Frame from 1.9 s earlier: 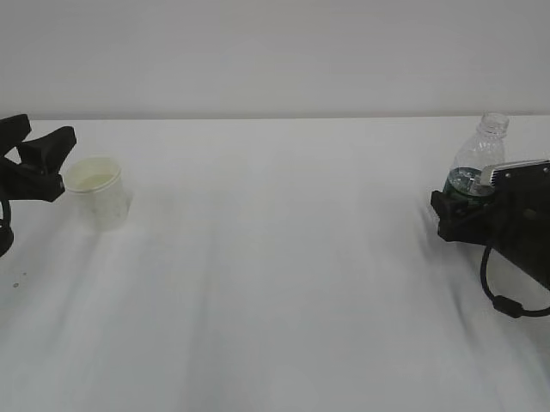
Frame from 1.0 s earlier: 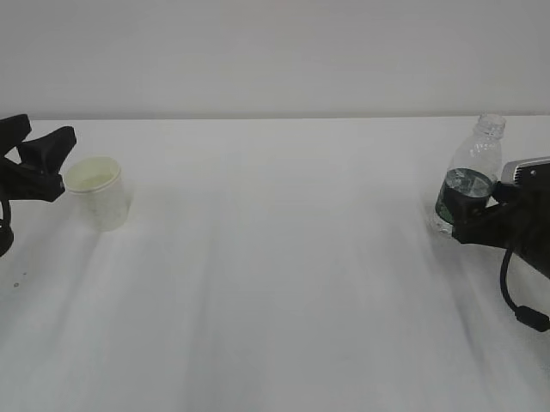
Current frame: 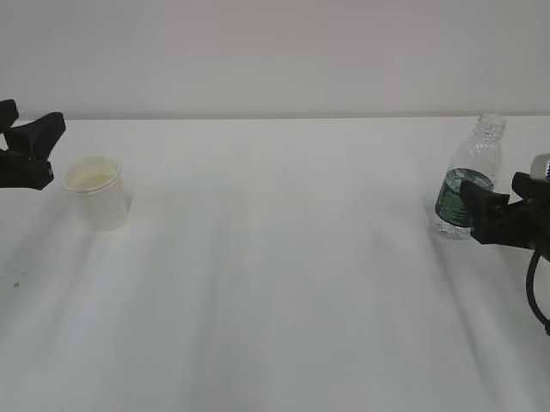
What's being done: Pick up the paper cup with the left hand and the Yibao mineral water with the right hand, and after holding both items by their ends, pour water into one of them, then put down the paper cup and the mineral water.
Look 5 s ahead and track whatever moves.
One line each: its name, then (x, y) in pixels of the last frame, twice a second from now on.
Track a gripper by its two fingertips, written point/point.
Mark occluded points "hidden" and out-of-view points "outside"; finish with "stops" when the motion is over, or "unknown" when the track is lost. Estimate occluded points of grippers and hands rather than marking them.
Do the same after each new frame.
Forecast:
robot's left gripper: (26, 107)/(64, 117) (4, 83)/(44, 94) outside/(9, 61) outside outside outside outside outside outside outside outside
robot's right gripper: (465, 192)/(511, 184) (479, 165)/(528, 156) (494, 143)/(546, 133) (513, 122)/outside (526, 113)/outside outside outside outside outside outside outside

